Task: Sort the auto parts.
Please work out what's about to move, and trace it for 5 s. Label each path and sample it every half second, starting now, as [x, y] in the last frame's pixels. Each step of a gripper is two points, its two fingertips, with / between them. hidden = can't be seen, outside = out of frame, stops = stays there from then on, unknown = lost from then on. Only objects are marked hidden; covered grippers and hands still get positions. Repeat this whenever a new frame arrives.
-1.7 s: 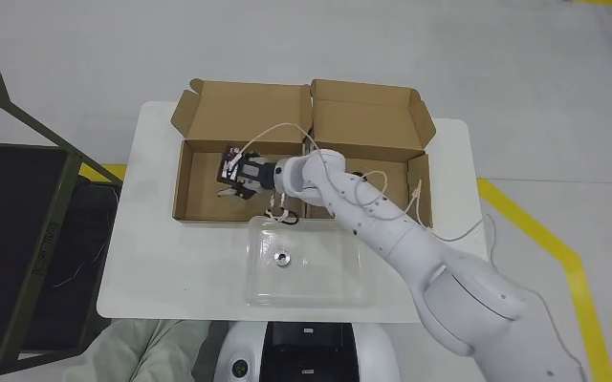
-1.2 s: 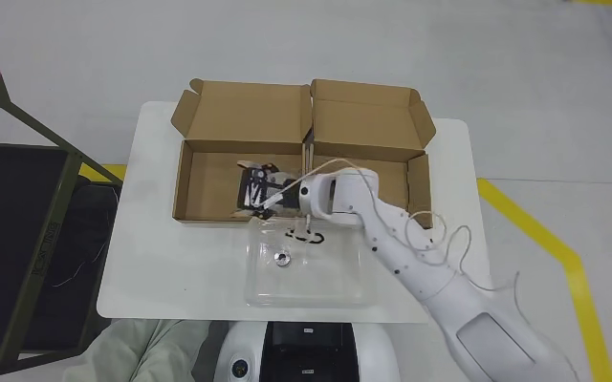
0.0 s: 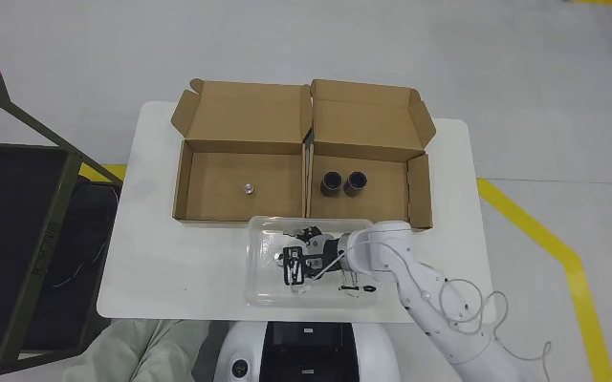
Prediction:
large silver metal cylinder: [282, 259] [282, 259] [282, 259] [282, 259] [278, 253] [282, 236] [291, 215] [304, 201] [314, 194] [318, 190] [306, 178]
robot's right gripper: [292, 282]/[289, 227] [287, 280]/[284, 233] [283, 271]/[281, 240] [279, 263]/[278, 250] [277, 260]/[277, 246] [279, 247]/[280, 232] [287, 222]/[291, 205] [297, 210]/[304, 190] [308, 206]/[316, 183] [312, 201]/[321, 179] [300, 186]/[307, 168]

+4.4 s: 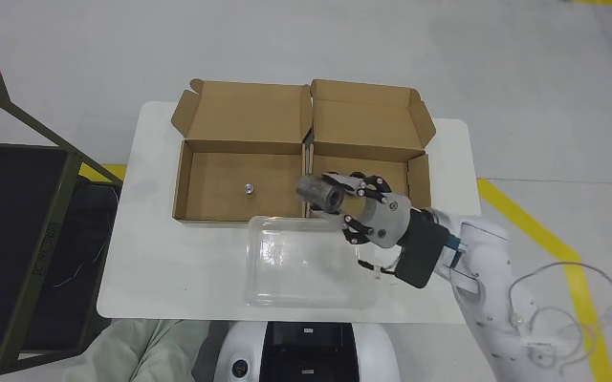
large silver metal cylinder: [320, 193] [310, 180] [292, 174] [279, 171] [272, 173] [270, 181] [268, 186] [267, 190] hidden hidden [266, 191]
robot's right gripper: [313, 204]/[322, 182] [303, 188]/[310, 169] [284, 182]/[289, 167] [271, 176]/[276, 164] [267, 179]/[272, 168] [264, 186]/[268, 176] [263, 190]/[268, 180] [262, 193]/[266, 182] [257, 198]/[266, 175] [252, 195]/[261, 165] [259, 196]/[272, 158]

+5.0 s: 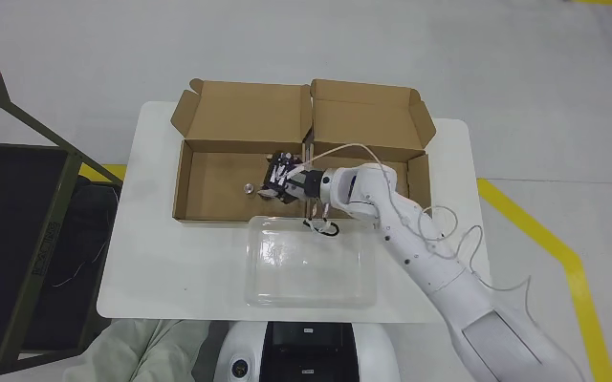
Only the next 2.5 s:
robot's right gripper: [259, 196]/[272, 158] [294, 198]/[318, 149] [341, 209]/[380, 156] [379, 225]/[428, 174] [407, 228]/[466, 181] [408, 228]/[468, 182]

